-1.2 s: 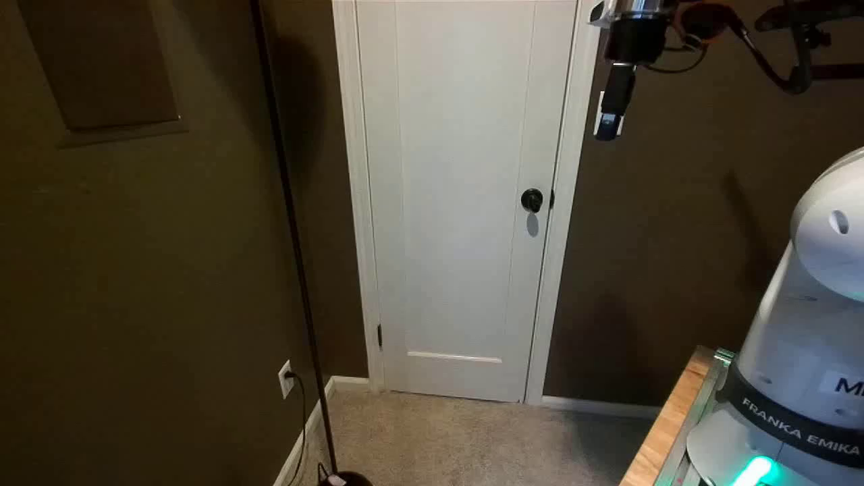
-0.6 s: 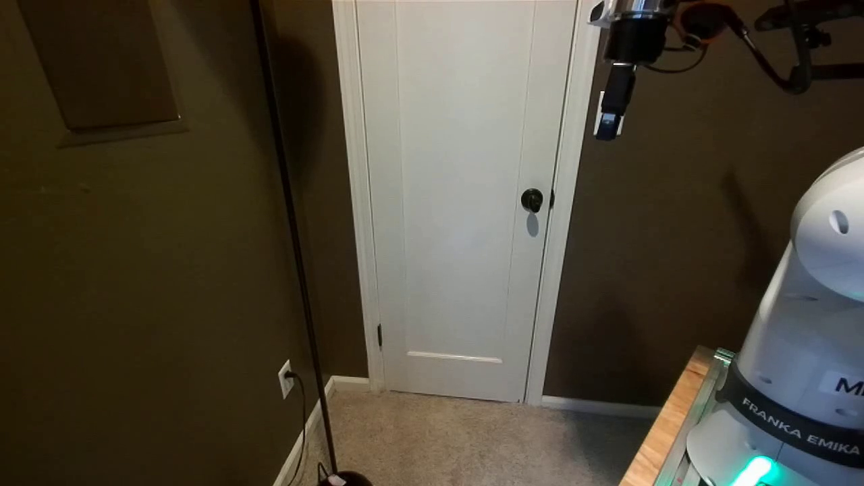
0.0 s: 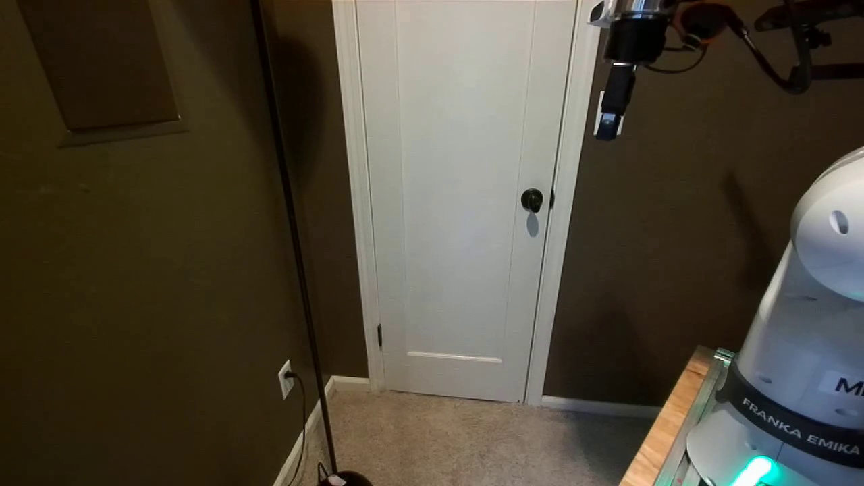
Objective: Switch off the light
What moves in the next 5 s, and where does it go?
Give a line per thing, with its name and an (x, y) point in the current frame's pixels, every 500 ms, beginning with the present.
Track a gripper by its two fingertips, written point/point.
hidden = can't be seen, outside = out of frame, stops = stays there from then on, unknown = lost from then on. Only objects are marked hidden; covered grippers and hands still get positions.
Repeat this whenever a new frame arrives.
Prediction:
gripper: (610, 138)/(604, 140) (586, 110)/(572, 116) (603, 90)/(578, 102) (619, 114)/(585, 123) (617, 116)/(584, 125) (616, 117)/(580, 120) (598, 109)/(580, 110) (595, 107)/(595, 107) (600, 108)/(600, 108) (608, 115)/(607, 115) (612, 109)/(612, 109)

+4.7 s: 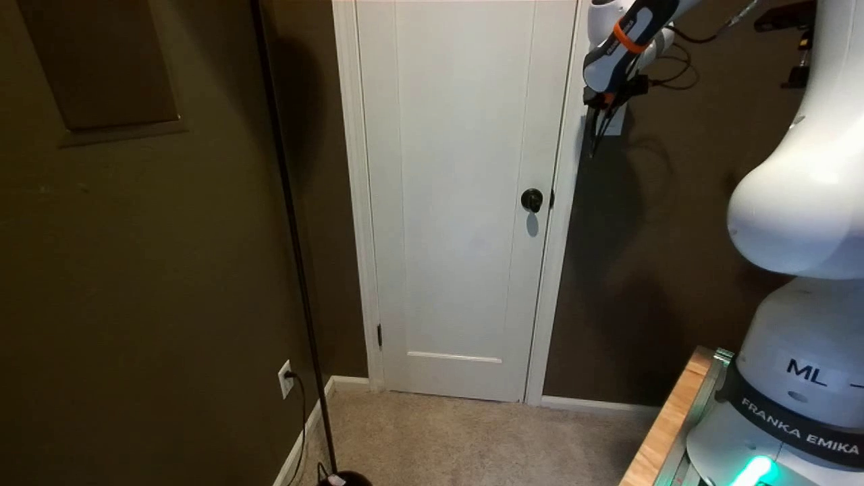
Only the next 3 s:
gripper: (610, 115)/(609, 115) (614, 108)/(613, 108) (613, 112)/(613, 112) (612, 115)/(611, 115) (616, 129)/(600, 135) (612, 144)/(576, 151) (609, 148)/(572, 151)

